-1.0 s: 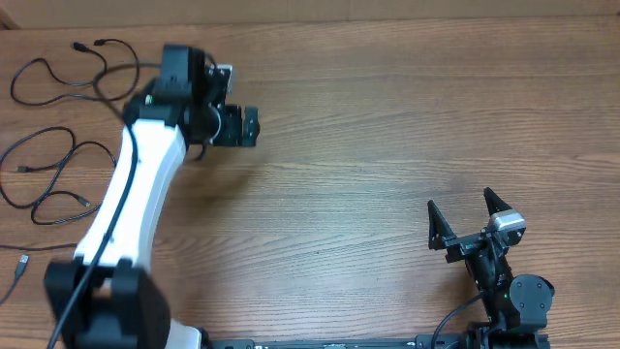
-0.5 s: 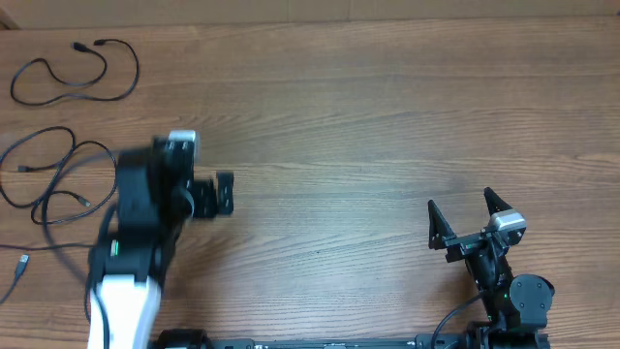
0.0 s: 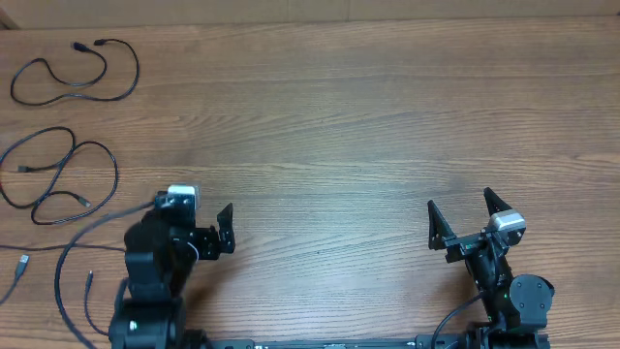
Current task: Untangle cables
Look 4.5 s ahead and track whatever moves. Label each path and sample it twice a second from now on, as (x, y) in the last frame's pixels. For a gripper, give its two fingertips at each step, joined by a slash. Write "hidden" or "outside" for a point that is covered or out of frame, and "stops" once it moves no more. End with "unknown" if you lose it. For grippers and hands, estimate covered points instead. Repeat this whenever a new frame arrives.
robot's left gripper: (178, 205)/(227, 206) (166, 212)/(218, 214) (162, 206)/(214, 204) (154, 209)/(205, 203) stops

